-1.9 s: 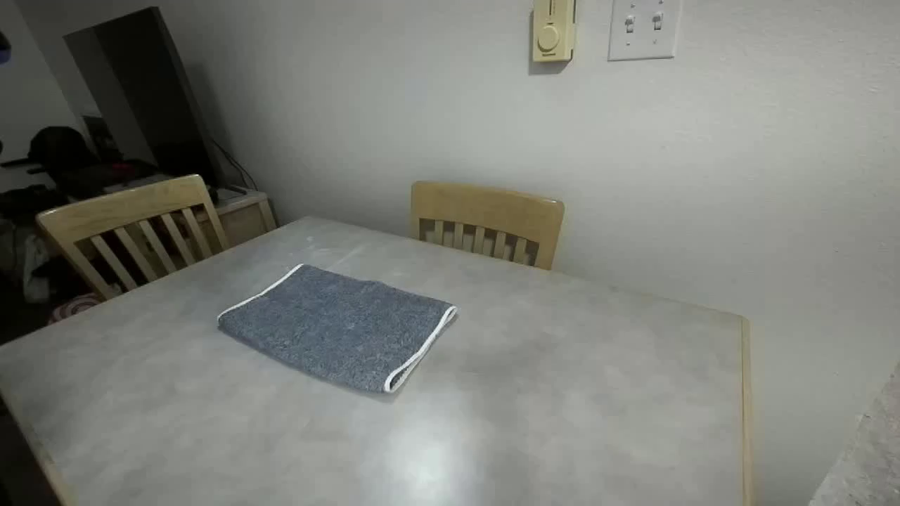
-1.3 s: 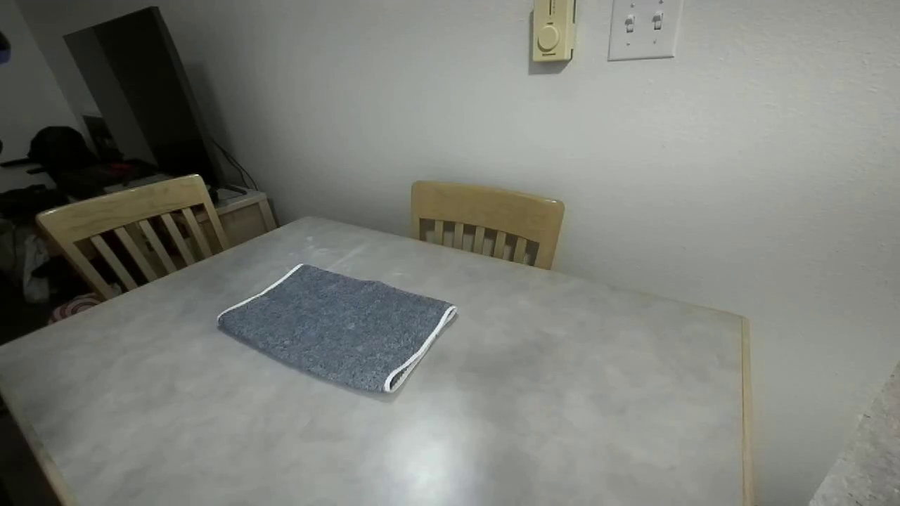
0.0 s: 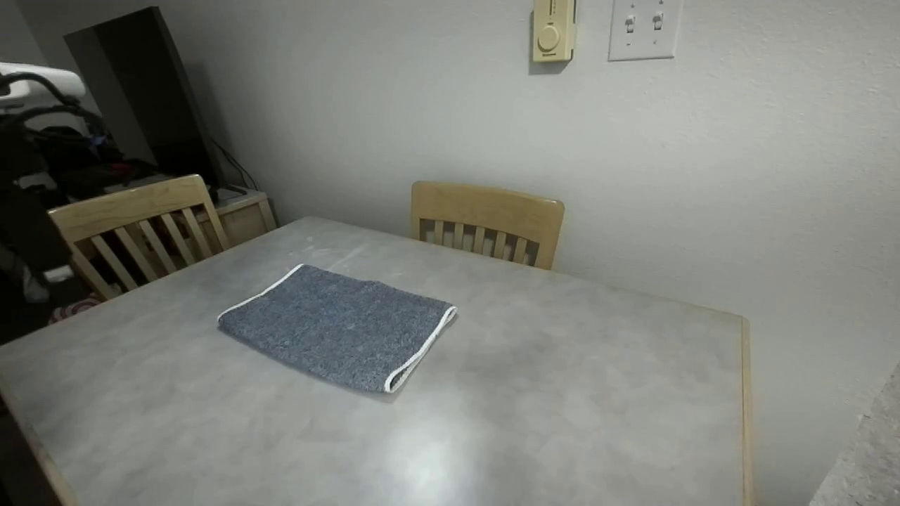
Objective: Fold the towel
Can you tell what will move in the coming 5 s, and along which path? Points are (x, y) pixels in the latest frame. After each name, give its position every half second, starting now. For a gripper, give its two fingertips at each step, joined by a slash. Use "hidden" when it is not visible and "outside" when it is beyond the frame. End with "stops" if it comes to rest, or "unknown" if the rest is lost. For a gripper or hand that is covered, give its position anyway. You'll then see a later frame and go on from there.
gripper: (77, 294)/(56, 279) (96, 287)/(77, 272) (184, 264)/(156, 254) (213, 263)/(183, 254) (217, 258)/(187, 250) (243, 238)/(211, 233) (256, 235)/(222, 231) (259, 251)/(232, 243) (267, 272)/(241, 264) (272, 271)/(250, 262) (282, 284)/(264, 276)

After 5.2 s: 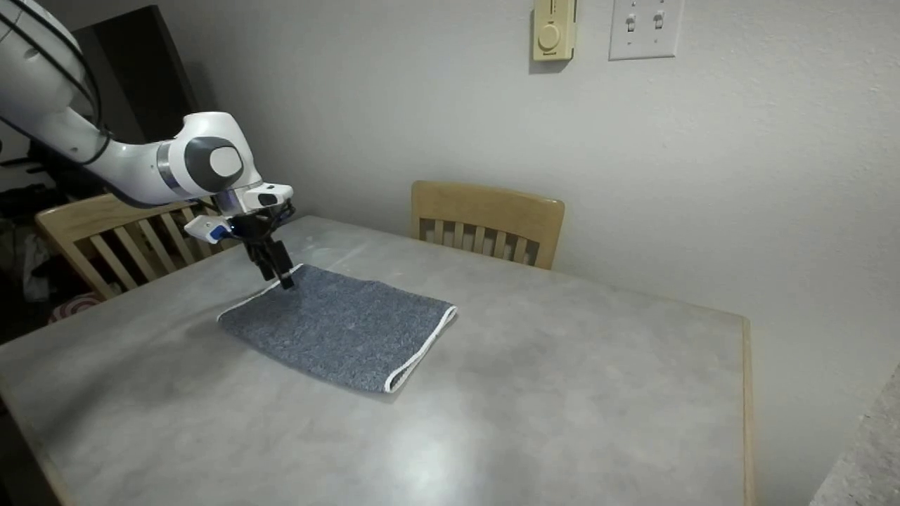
gripper: (289, 286)/(270, 279) (289, 286)/(271, 279) (292, 288)/(274, 280) (294, 292)/(276, 285) (283, 292)/(261, 287) (285, 297)/(260, 296) (288, 293)/(262, 297) (287, 293)/(267, 296) (284, 296)/(277, 297) (281, 293)/(279, 293) (277, 275)/(274, 275)

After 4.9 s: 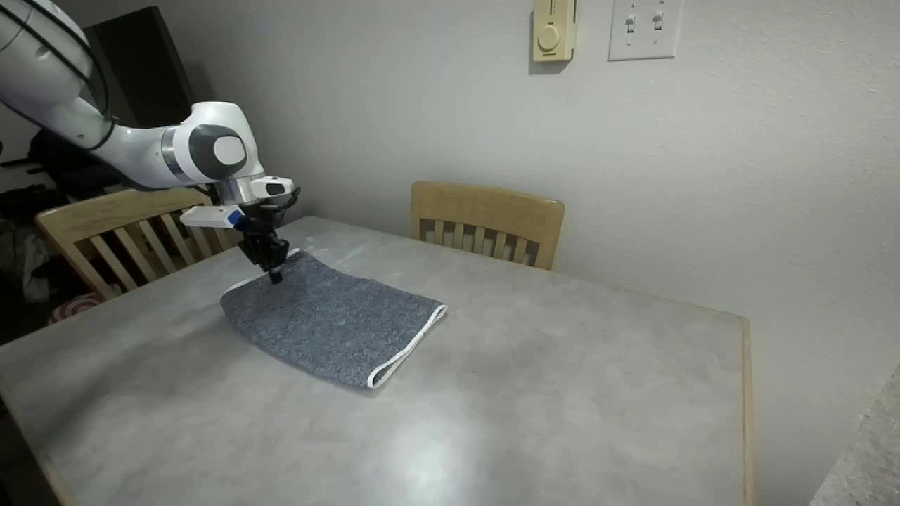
gripper: (277, 281)/(274, 280) (273, 262)/(270, 262) (277, 247)/(273, 247) (300, 258)/(296, 258) (309, 262)/(304, 262) (308, 262)/(304, 262) (308, 262)/(304, 262) (308, 262)/(304, 262) (318, 261)/(313, 261) (337, 264)/(332, 264) (347, 269)/(342, 269)

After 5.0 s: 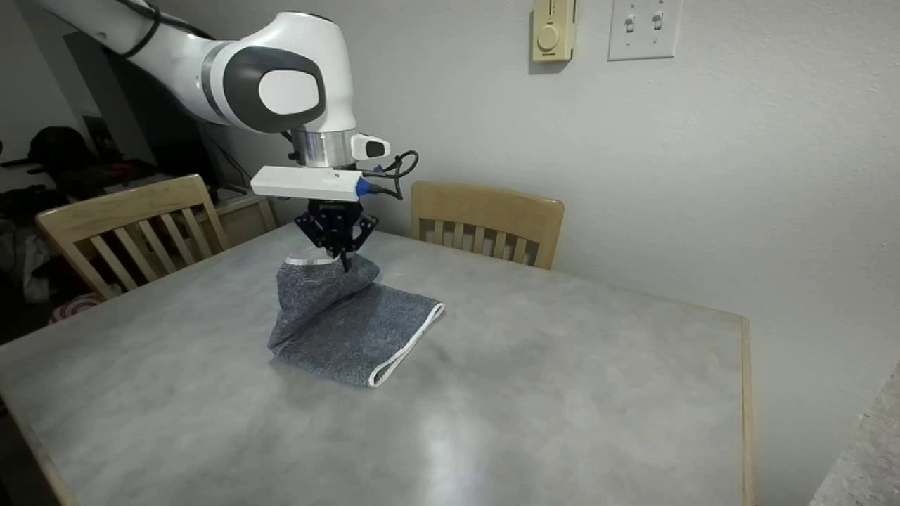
gripper: (347, 269)/(342, 269) (362, 284)/(357, 283) (368, 295)/(364, 293) (383, 306)/(379, 304) (389, 311)/(385, 309) (392, 307)/(388, 304) (401, 309)/(381, 297) (414, 289)/(373, 268) (385, 248)/(349, 233) (378, 251)/(365, 243) (391, 284)/(390, 283)

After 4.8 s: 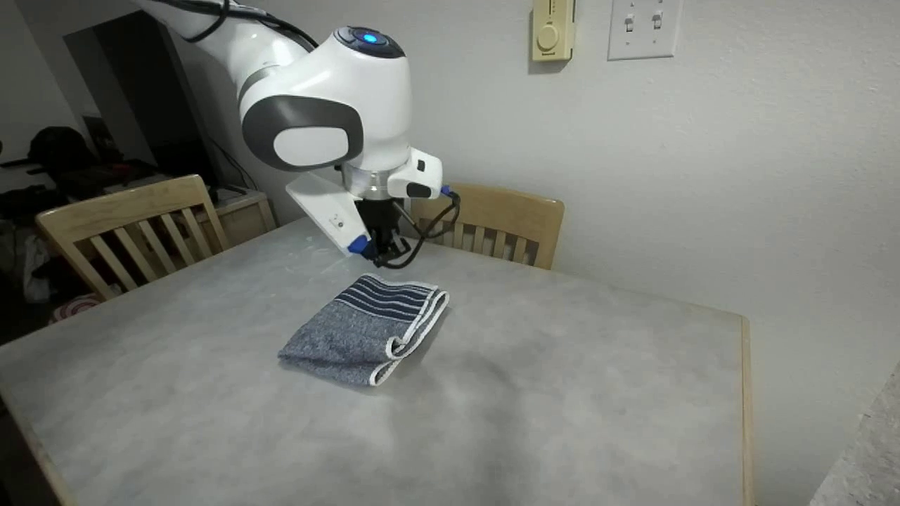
gripper: (382, 266)/(381, 265) (399, 309)/(398, 309) (401, 323)/(401, 322) (383, 323)/(383, 322) (350, 336)/(350, 336) (352, 354)/(352, 354) (355, 379)/(355, 379) (367, 363)/(367, 362) (369, 331)/(369, 331) (378, 294)/(378, 294) (386, 252)/(386, 251)

